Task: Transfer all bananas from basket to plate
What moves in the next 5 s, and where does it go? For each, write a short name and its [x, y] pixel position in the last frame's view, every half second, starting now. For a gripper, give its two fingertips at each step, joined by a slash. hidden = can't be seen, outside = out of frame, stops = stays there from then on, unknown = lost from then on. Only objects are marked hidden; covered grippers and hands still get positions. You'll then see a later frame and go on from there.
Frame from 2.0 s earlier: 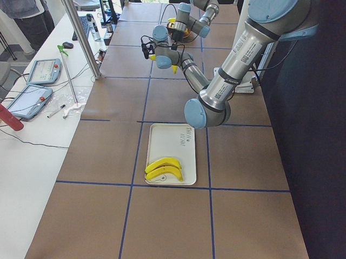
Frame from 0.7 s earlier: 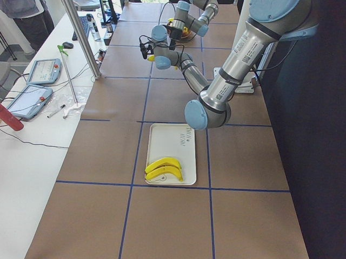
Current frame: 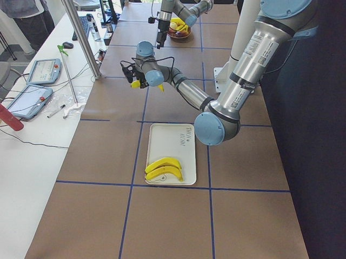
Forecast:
yellow banana: [149, 83] [149, 103] [158, 129] [165, 150] [165, 153] stops
robot's left gripper: [140, 92]/[137, 88] [145, 125]/[142, 120] [154, 148]/[151, 143] [158, 156]/[154, 151] [154, 159]/[148, 148] [150, 152]/[146, 138] [149, 137]/[147, 122] [148, 134]/[146, 119] stops
robot's right gripper: [158, 49]/[161, 46] [159, 37]/[161, 32] [159, 33]/[160, 27] [159, 33]/[160, 26] [159, 32]/[160, 26] [159, 28]/[159, 22] [170, 19]/[170, 13] [180, 15]/[180, 9] [180, 17]/[181, 13] [179, 22]/[181, 17] [179, 24]/[181, 19]

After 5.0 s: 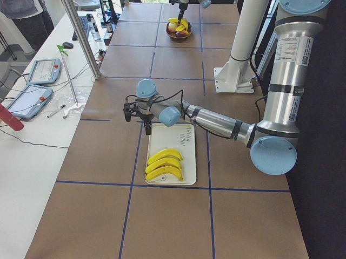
yellow banana: [180, 22] [180, 21] [178, 20] [175, 18] [171, 25] [168, 36] hidden hidden hidden hidden hidden
robot's left gripper: [148, 133]/[147, 119] [148, 133]/[147, 119] [148, 133]/[147, 119] [148, 131]/[147, 116] [146, 121]/[146, 106] [146, 102]/[147, 88] [152, 77]/[150, 63] [157, 61]/[154, 48] [163, 58]/[160, 45] [167, 59]/[164, 46] [167, 58]/[165, 48]
robot's right gripper: [179, 24]/[181, 19] [179, 24]/[180, 22] [179, 21]/[180, 19] [175, 18]/[176, 17] [166, 27]/[167, 26] [167, 39]/[167, 39] [168, 50]/[168, 50] [171, 53]/[171, 54] stops

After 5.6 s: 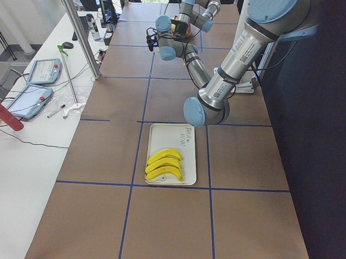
yellow banana: [172, 53] [172, 53] [170, 58] [161, 73] [157, 93] [159, 120] [161, 136] [163, 147] stops
robot's left gripper: [167, 57]/[165, 48] [166, 55]/[165, 50] [165, 55]/[164, 50] [155, 69]/[153, 64] [147, 98]/[144, 94] [151, 127]/[148, 124] [152, 145]/[149, 141] [153, 154]/[149, 149] [148, 157]/[142, 145] [137, 170]/[138, 154] [137, 179]/[144, 161]
robot's right gripper: [174, 54]/[174, 55] [173, 54]/[174, 55] [171, 50]/[172, 52] [165, 46]/[167, 47] [158, 41]/[160, 38] [155, 29]/[155, 24] [155, 25]/[155, 21] [155, 25]/[155, 20] [154, 22]/[154, 17] [154, 9]/[152, 4] outside

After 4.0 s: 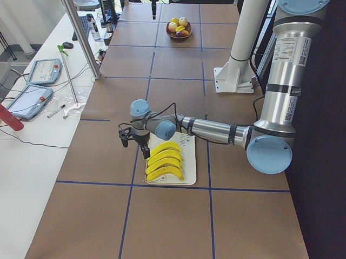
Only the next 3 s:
robot's left gripper: [147, 158]/[141, 145] [136, 172]/[138, 155] [138, 178]/[144, 160] [145, 176]/[152, 158] [145, 176]/[152, 158] [150, 180]/[156, 161] [151, 181]/[158, 162]
robot's right gripper: [154, 21]/[154, 16] [154, 8]/[152, 2] outside [177, 1]/outside stops

